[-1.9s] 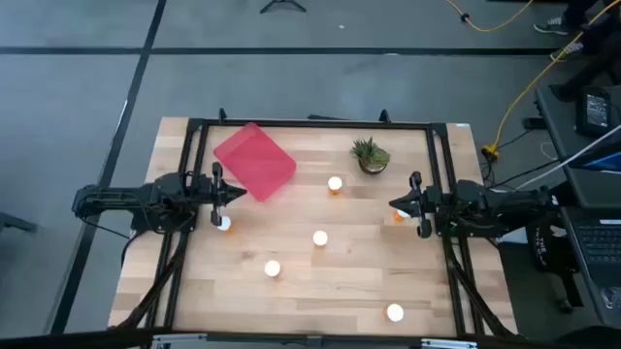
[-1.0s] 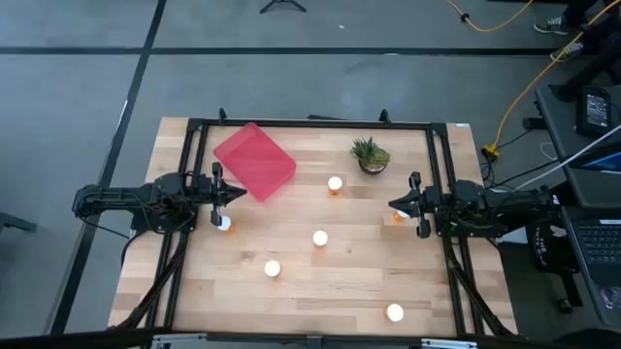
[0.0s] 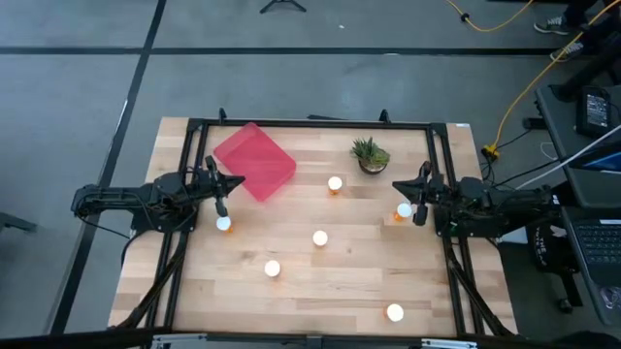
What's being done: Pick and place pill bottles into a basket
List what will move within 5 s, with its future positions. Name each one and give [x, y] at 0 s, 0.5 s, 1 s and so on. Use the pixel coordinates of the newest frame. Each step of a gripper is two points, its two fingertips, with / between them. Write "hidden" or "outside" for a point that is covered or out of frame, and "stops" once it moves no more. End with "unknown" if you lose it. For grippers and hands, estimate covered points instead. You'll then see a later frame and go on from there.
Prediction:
robot's left gripper: [245, 178]/[245, 178] [245, 179]/[245, 179] [255, 182]/[255, 182] [256, 187]/[256, 187] stops
robot's right gripper: [394, 185]/[394, 184] [399, 176]/[400, 175] [402, 182]/[402, 180] [403, 198]/[403, 197] [412, 213]/[412, 213] [418, 230]/[418, 230] [418, 229]/[418, 228] [414, 232]/[417, 229] [408, 233]/[415, 224] [405, 236]/[415, 228] [401, 234]/[412, 227]

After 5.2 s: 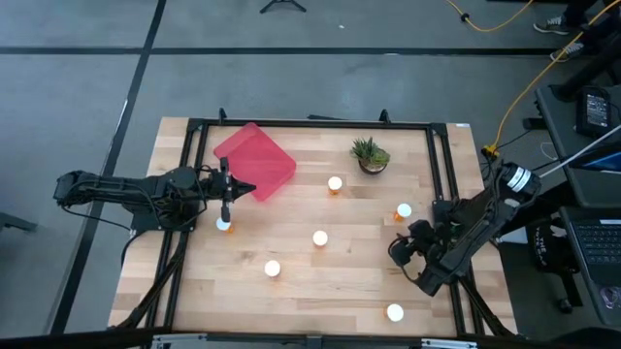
robot's right gripper: [398, 234]/[409, 228] [398, 233]/[409, 226] [396, 229]/[406, 223] [395, 223]/[405, 217] [391, 223]/[402, 218] [392, 222]/[402, 217] [393, 222]/[402, 217] [391, 223]/[403, 217] [389, 223]/[404, 215] [386, 220]/[402, 213] [384, 215]/[401, 207]

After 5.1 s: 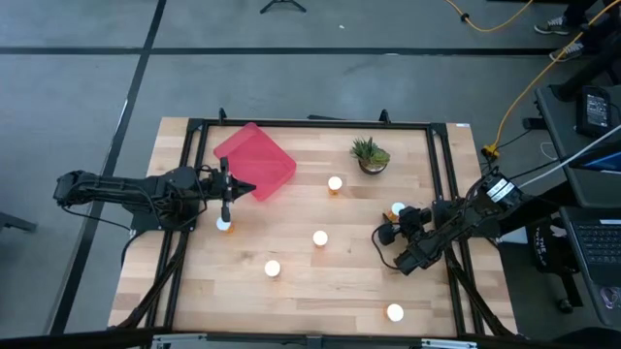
orange pill bottle with white cap: [397, 211] [396, 212] [396, 212] [395, 213] [392, 215] [386, 220] [378, 230] [370, 222] [361, 210] [346, 198] [339, 185]
robot's left gripper: [256, 187]/[256, 187] [256, 187]/[256, 187] [256, 187]/[256, 187] [256, 187]/[256, 187] [256, 188]/[256, 188] [257, 189]/[257, 189] [257, 193]/[257, 193] [257, 191]/[256, 196] [257, 183]/[257, 197] [261, 184]/[262, 197] [284, 175]/[286, 188]
robot's right gripper: [384, 215]/[401, 207] [386, 214]/[399, 208] [387, 213]/[398, 209] [387, 214]/[397, 209] [384, 216]/[394, 211] [376, 226]/[383, 215] [370, 241]/[371, 227] [360, 231]/[360, 217] [354, 221]/[353, 207] [339, 211]/[337, 198] [331, 194]/[330, 182]

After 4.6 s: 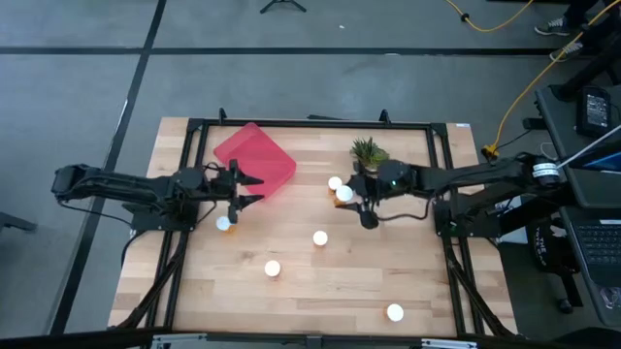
orange pill bottle with white cap: [343, 196] [338, 182] stops
robot's left gripper: [265, 182]/[266, 196] [288, 171]/[290, 185] [302, 174]/[304, 188] [314, 173]/[316, 187] [324, 174]/[325, 191] [335, 176]/[336, 193] [335, 173]/[336, 189] [340, 174]/[342, 190] stops
robot's right gripper: [336, 207]/[334, 194] [331, 193]/[329, 181] stops

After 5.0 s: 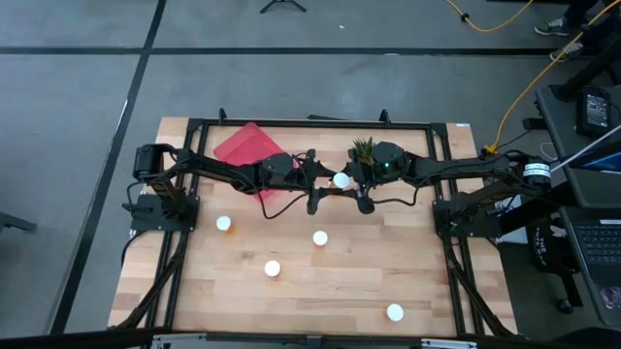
orange pill bottle with white cap: [339, 183] [339, 183] [336, 183] [323, 181] [302, 171] [276, 159] [253, 149] [246, 138] [247, 134] stops
robot's left gripper: [341, 177]/[341, 190] [340, 177]/[341, 190] [339, 176]/[340, 189] [325, 173]/[325, 187] [303, 164]/[305, 177] [276, 154]/[281, 166] [247, 141]/[256, 149] [243, 134]/[252, 141] [247, 127]/[256, 133] stops
robot's right gripper: [333, 194]/[330, 181] [333, 196]/[329, 179] [336, 194]/[333, 174] [346, 193]/[343, 174] [350, 183]/[350, 173] [360, 176]/[361, 175] stops

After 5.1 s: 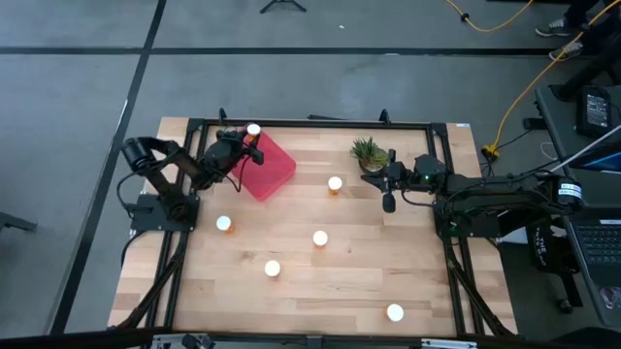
robot's left gripper: [250, 130]/[260, 135] [249, 134]/[259, 138] [250, 135]/[259, 139] [250, 134]/[259, 139] [250, 136]/[260, 141] [249, 136]/[259, 141] [252, 138]/[262, 143] [248, 136]/[260, 141] [251, 136]/[262, 142] [254, 136]/[265, 144] [265, 151]/[273, 163]

